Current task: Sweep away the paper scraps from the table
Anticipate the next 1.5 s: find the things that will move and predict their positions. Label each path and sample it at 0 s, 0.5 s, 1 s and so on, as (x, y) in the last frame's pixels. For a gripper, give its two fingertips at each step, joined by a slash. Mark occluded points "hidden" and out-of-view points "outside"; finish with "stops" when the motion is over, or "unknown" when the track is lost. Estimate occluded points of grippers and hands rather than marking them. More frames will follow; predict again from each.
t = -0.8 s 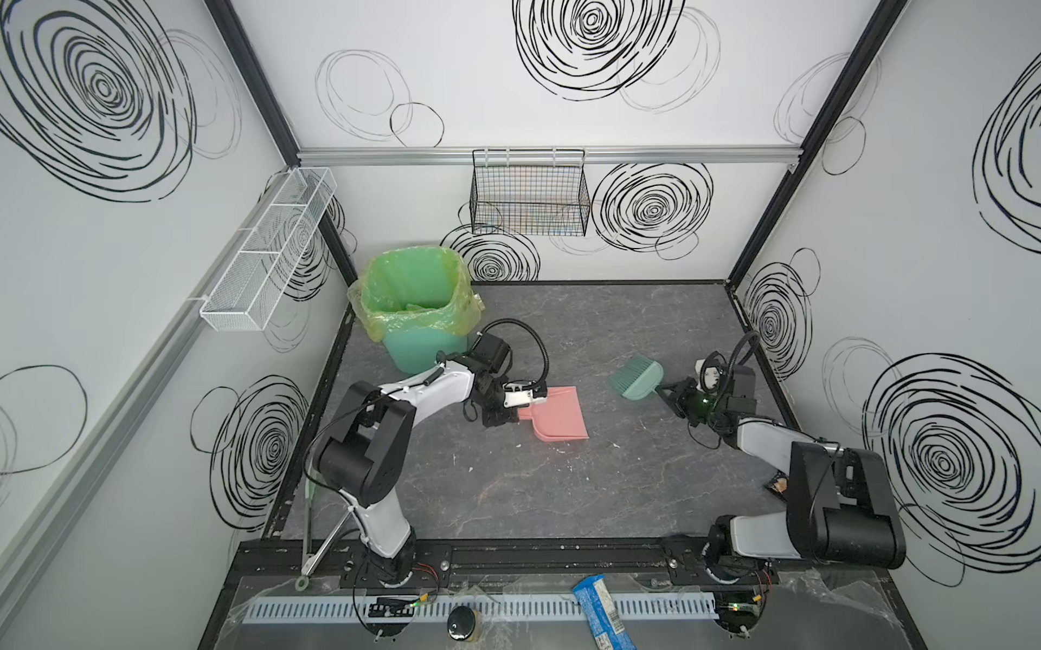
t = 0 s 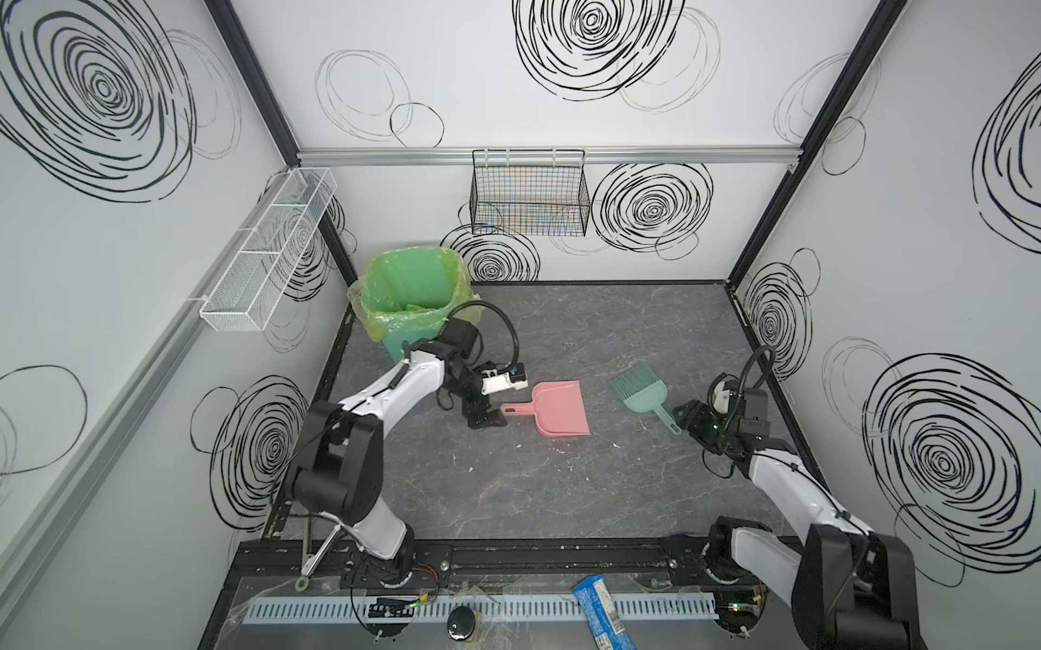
robot's left gripper: (501, 388)/(504, 424) (438, 366)/(467, 386) (427, 372)/(465, 383) (410, 370)/(450, 372)
robot's right gripper: (672, 411)/(689, 425) (692, 366)/(729, 383) (699, 379)/(739, 395) (689, 366)/(730, 377)

